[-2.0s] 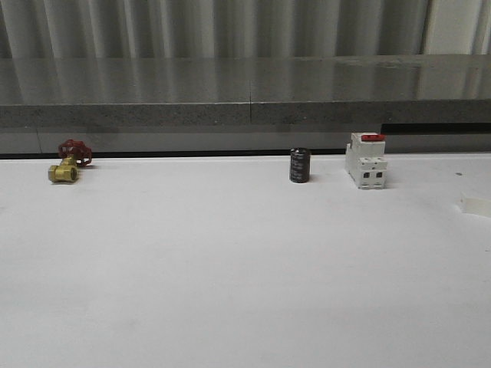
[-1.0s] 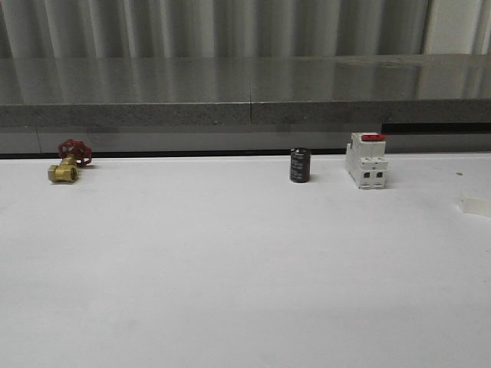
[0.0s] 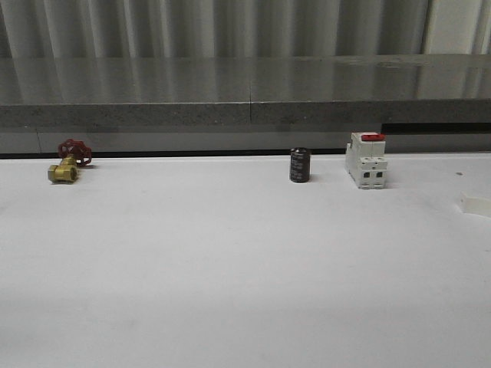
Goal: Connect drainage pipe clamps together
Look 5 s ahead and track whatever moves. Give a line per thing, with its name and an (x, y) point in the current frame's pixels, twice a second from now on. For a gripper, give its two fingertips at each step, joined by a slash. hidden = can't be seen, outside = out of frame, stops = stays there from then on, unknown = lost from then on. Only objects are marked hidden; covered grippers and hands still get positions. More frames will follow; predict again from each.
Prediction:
white half-ring pipe clamp: hidden hidden hidden hidden (110, 183) (153, 213) (164, 221) stops
robot's left gripper: outside outside outside outside (48, 186)/(60, 185) (125, 211)/(144, 208) (121, 155)/(134, 153) outside outside outside outside

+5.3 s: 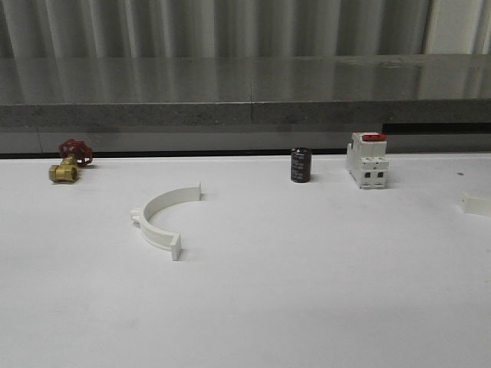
white half-ring pipe clamp: (482, 205) (482, 205) (452, 193) (423, 180) (376, 169) (295, 191) (229, 209) (224, 214) (220, 221) stops
robot's right gripper: outside outside outside outside (399, 170)/(419, 174) (292, 190)/(310, 192) (247, 207)/(263, 209) (244, 207)/(260, 209) (236, 218)/(254, 221) (222, 188)/(255, 190) (278, 119)/(278, 119)

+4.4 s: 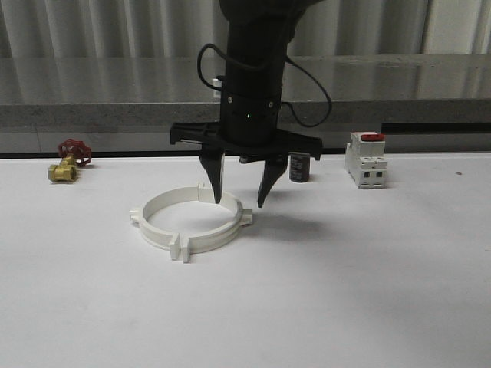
robot's right gripper: (221, 200)/(254, 205) (264, 136)/(264, 136) (402, 83)/(403, 83) outside outside outside outside stops

